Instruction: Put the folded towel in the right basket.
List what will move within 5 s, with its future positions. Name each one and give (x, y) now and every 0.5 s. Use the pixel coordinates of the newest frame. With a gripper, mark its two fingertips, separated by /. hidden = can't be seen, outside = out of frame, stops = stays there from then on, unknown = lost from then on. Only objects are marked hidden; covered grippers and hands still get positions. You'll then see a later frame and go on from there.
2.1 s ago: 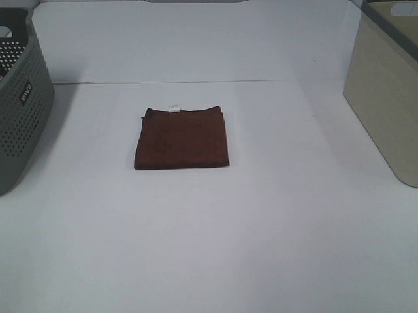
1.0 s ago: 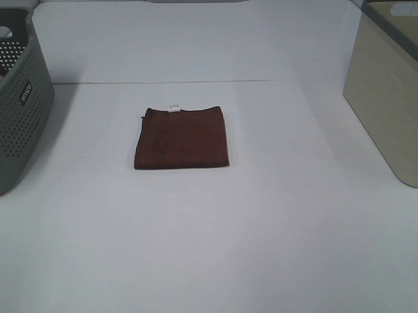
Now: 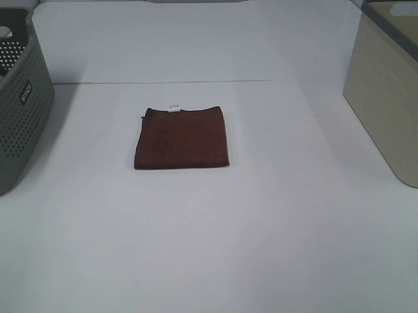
black robot gripper: outside outside outside outside outside outside (331, 186)/(386, 186) (276, 156)/(321, 155) (246, 140)/(285, 144) (224, 130)/(256, 140) (201, 128)/(230, 139)

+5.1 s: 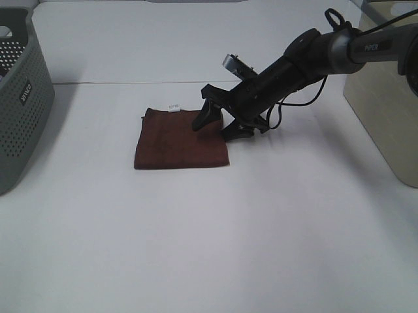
folded brown towel: (182, 139) (168, 140) (206, 130) (272, 95) (341, 59) (389, 39) (402, 29) hidden hidden hidden hidden
black robot gripper: (195, 129)/(224, 139) (197, 142)/(200, 144) (223, 109)/(226, 111) (278, 67)/(281, 68) (338, 33)/(342, 35) outside outside outside outside outside outside

